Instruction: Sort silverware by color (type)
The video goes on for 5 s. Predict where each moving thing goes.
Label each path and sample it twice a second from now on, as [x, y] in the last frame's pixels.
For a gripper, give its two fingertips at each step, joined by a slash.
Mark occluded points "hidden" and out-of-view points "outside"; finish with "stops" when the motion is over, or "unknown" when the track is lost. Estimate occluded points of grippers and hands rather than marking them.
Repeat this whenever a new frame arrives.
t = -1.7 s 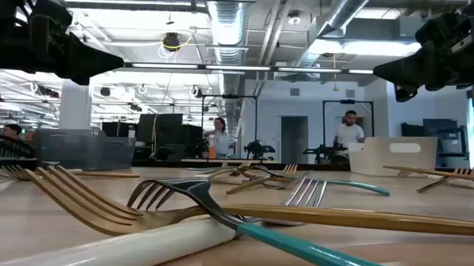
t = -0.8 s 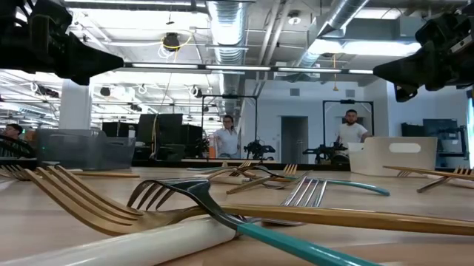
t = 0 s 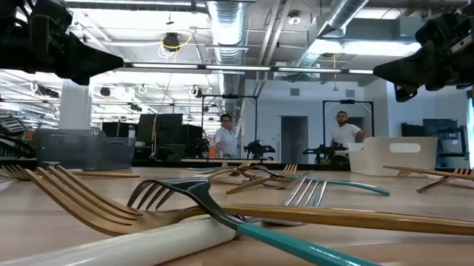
white-handled gold fork: [440, 177] [440, 177] [440, 177] [440, 177] [440, 177] [440, 177] [440, 177] [440, 177] [443, 177] [453, 178] [455, 178]
gold fork: [437, 173] [437, 173] [437, 173] [437, 173] [437, 173] [437, 173] [437, 173] [437, 173] [438, 173] [449, 177] [456, 183]
robot's left gripper: [123, 63]/[122, 62] [123, 63]/[122, 61] [123, 61]/[123, 60] [124, 65]/[125, 65] [130, 70]/[130, 68] [135, 83]/[135, 81] [134, 91]/[134, 90] [131, 96]/[131, 94] [128, 96]/[128, 95] [126, 94]/[125, 93] [126, 76]/[123, 72]
robot's right gripper: [375, 73]/[374, 74] [375, 66]/[373, 68] [377, 55]/[375, 57] [360, 72]/[360, 73] [348, 104]/[348, 107] [339, 116]/[342, 119] [377, 125]/[381, 127] [401, 152]/[406, 152] [424, 171]/[429, 169] [445, 178]/[448, 176] [424, 170]/[431, 166]

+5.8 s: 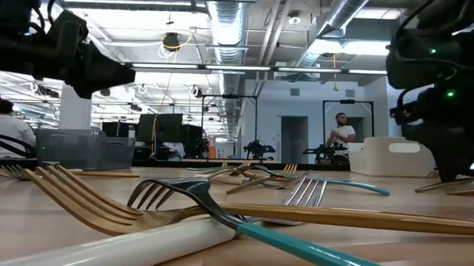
white-handled gold fork: [455, 179] [439, 177] [378, 124] hidden hidden hidden hidden hidden hidden hidden hidden
gray plastic bin: [84, 150] [84, 150] [84, 150] [85, 150] [85, 150] [88, 150] [97, 151] stops
robot's left gripper: [135, 79]/[135, 74] [127, 96]/[131, 93] [124, 107]/[127, 104] [124, 111]/[128, 107] [122, 126]/[125, 124] [126, 125]/[129, 121] [139, 96]/[139, 90] [145, 68]/[143, 62] [154, 79]/[153, 74] [163, 88]/[163, 84] [157, 116]/[157, 113]
robot's right gripper: [452, 186]/[465, 179] [445, 182]/[446, 182] [354, 116]/[356, 116] [372, 116]/[375, 115] [367, 127]/[378, 124] [334, 98]/[342, 100] [319, 76]/[325, 83] [326, 64]/[330, 73] [326, 112]/[331, 117] [296, 147]/[303, 150] [299, 146]/[305, 151]

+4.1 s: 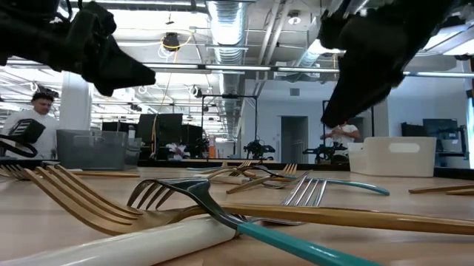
teal-handled silver fork: [317, 180] [317, 180] [317, 180] [317, 180] [317, 180] [315, 149] [309, 118] [289, 92] [269, 66] [233, 51] [141, 79]
silver fork: [278, 183] [278, 183] [278, 183] [278, 183] [278, 183] [267, 183] [258, 183] stops
white-handled gold fork: [216, 178] [216, 178] [216, 178] [216, 178] [216, 178] [209, 178] [203, 177] stops
robot's left gripper: [156, 80]/[156, 75] [163, 94]/[163, 90] [156, 118]/[156, 115] [156, 118]/[156, 115] [156, 118]/[156, 115] [158, 115]/[159, 111] [167, 96]/[167, 91] [193, 38]/[191, 30] [240, 9]/outside [224, 25]/[224, 24] [143, 75]/[143, 75]
robot's right gripper: [321, 126]/[326, 129] [294, 149]/[301, 153] [298, 150]/[304, 154] [303, 161]/[309, 162] [311, 185]/[316, 183] [311, 189]/[312, 189] [281, 98]/[281, 98] [252, 38]/[252, 39] [240, 33]/[241, 34] [242, 25]/[243, 34] [243, 51]/[244, 66]

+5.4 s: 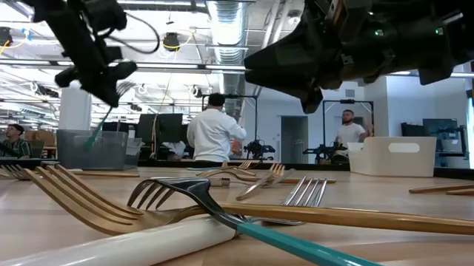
teal-handled silver fork: [107, 115] [101, 154] [100, 162] stops
gold fork: [262, 182] [262, 182] [261, 182] [260, 182] [256, 182] [242, 174] [213, 136] [196, 123] [194, 120] [108, 84] hidden
robot's left gripper: [116, 107]/[117, 107] [106, 111]/[117, 111] [164, 72]/[169, 64] [153, 92]/[153, 82] [157, 100]/[159, 92] [160, 97]/[164, 88] [186, 90]/[186, 79] [220, 109]/[220, 96] [215, 116]/[216, 114] [132, 76]/[132, 76] outside
robot's right gripper: [245, 65]/[247, 79] [248, 80]/[250, 94] [252, 112]/[257, 119] [275, 159]/[285, 164] [273, 171]/[285, 178] [277, 172]/[279, 174] [241, 100]/[241, 100] [228, 82]/[228, 83] [227, 78]/[228, 79] [225, 48]/[231, 60] [225, 67]/[232, 79]

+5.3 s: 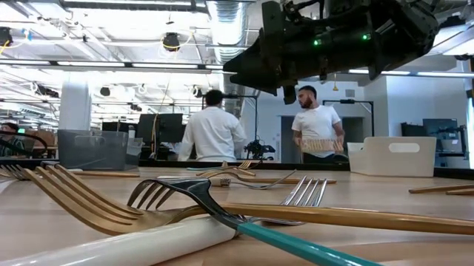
silver fork: [258, 183] [258, 183] [258, 183] [258, 183] [258, 183] [258, 183] [258, 183] [258, 183] [258, 183] [264, 181] [273, 179]
gold fork: [267, 180] [267, 180] [267, 180] [267, 180] [267, 180] [267, 180] [267, 180] [267, 180] [267, 180] [272, 178] [281, 176]
white-handled gold fork: [204, 177] [204, 177] [204, 177] [204, 177] [204, 177] [204, 177] [204, 177] [204, 177] [204, 177] [212, 173] [224, 167]
robot's left gripper: outside outside outside [53, 56]/[45, 46] [112, 43]/[112, 37] [128, 51]/[131, 47] [132, 100]/[136, 96] [141, 102]/[146, 99] [149, 110]/[153, 107] [150, 114]/[156, 111] [151, 126]/[157, 124]
robot's right gripper: [225, 69]/[232, 80] [225, 71]/[233, 83] [232, 98]/[240, 109] [261, 87]/[266, 95] [419, 117]/[417, 121] outside outside [312, 107]/[312, 113] [224, 123]/[230, 126] [187, 185]/[196, 178] [235, 204]/[236, 203]

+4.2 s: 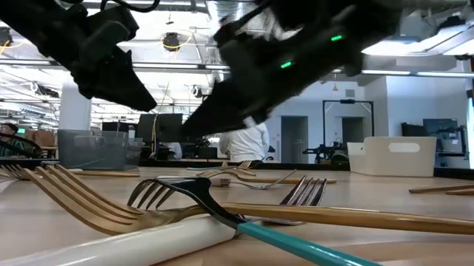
silver fork: [258, 183] [267, 181] [276, 179] [280, 177] [280, 177] [281, 177] [288, 178] [294, 178] [297, 179] [285, 179] [250, 178]
gold fork: [267, 180] [276, 177] [285, 175] [285, 175] [283, 175] [276, 176] [281, 177] stops
white-handled gold fork: [204, 177] [216, 171] [228, 165] [239, 169] [241, 173] [233, 174] [248, 176] [252, 176] [245, 176] [234, 177] [216, 178]
robot's left gripper: [151, 109]/[155, 107] [151, 119]/[156, 117] [151, 126]/[157, 124] [150, 127]/[156, 125] [152, 125]/[159, 123] [162, 123]/[168, 120] stops
robot's right gripper: [179, 136]/[190, 138] [209, 190]/[215, 185] [233, 191]/[234, 190] [261, 101]/[261, 101] [285, 148]/[289, 149] [281, 182]/[282, 180] [278, 138]/[280, 141] [270, 165]/[279, 169] [270, 200]/[276, 197] [270, 159]/[271, 159] [273, 96]/[274, 97]

